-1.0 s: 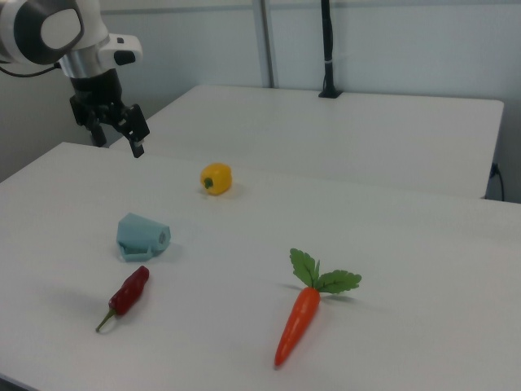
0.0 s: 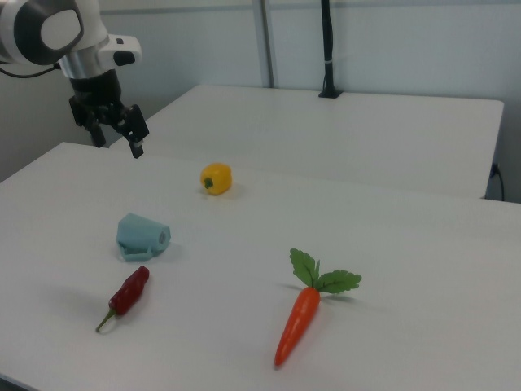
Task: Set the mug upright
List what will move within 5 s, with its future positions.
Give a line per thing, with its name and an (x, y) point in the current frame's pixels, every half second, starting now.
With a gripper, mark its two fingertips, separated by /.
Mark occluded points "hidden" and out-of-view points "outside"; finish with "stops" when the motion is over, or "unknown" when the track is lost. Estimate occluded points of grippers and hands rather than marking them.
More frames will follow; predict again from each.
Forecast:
light blue faceted mug: (143, 237) (143, 237) (143, 237) (143, 237) (143, 237) (143, 237) (144, 237) (147, 237) (150, 236) (147, 235) (123, 227)
gripper: (138, 156)/(104, 146) (138, 156)/(104, 146) (144, 156)/(110, 146) (124, 154)/(94, 147) (111, 168)/(89, 167) (117, 194)/(99, 196) (128, 211)/(112, 216) (141, 212)/(128, 222) (155, 229)/(142, 241) (158, 232)/(154, 236) (143, 219)/(142, 220)

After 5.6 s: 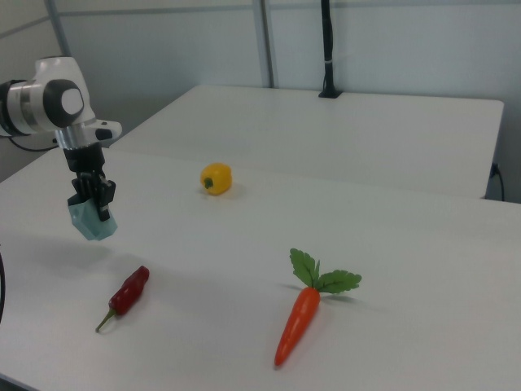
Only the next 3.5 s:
light blue faceted mug: (92, 218) (100, 219) (109, 221) stops
gripper: (106, 220)/(104, 219) (120, 223)/(118, 222) (124, 229)/(122, 228) (131, 232)/(115, 223) (131, 219)/(107, 206) (116, 171)/(91, 158) (115, 139)/(89, 124) (146, 141)/(111, 130)

